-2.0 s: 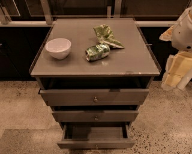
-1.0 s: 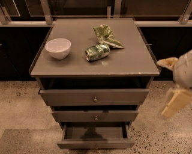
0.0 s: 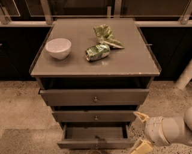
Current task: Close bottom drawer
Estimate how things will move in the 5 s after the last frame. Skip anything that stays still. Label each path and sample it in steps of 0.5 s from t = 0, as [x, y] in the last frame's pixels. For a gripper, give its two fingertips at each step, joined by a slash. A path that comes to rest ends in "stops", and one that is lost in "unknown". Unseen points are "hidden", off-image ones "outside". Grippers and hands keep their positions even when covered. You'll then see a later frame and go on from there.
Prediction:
robot gripper with yellow fingers: [134, 113]/[130, 153] [137, 117]/[131, 153] [140, 121]/[132, 153] [137, 126]/[132, 148] [133, 130]/[131, 142] [131, 133]/[131, 137] [132, 132]/[132, 136] [128, 137]/[128, 139] [125, 140]/[125, 142] [124, 143]/[125, 145] [125, 148]/[125, 150]

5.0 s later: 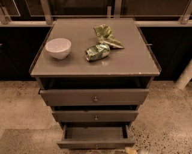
grey wooden drawer with knob: [96, 135] [96, 135] [96, 133] [96, 130] [96, 128] [96, 125] [96, 124] stops
robot gripper with yellow fingers: [125, 148]/[125, 150] [124, 148]/[124, 150] [124, 145]/[124, 147] [125, 140]/[125, 142] [124, 137]/[124, 139] [123, 135]/[123, 138] [122, 131]/[122, 134] [121, 129]/[121, 131] [122, 135]/[122, 137] [126, 142]/[126, 144] [125, 143]/[124, 145]

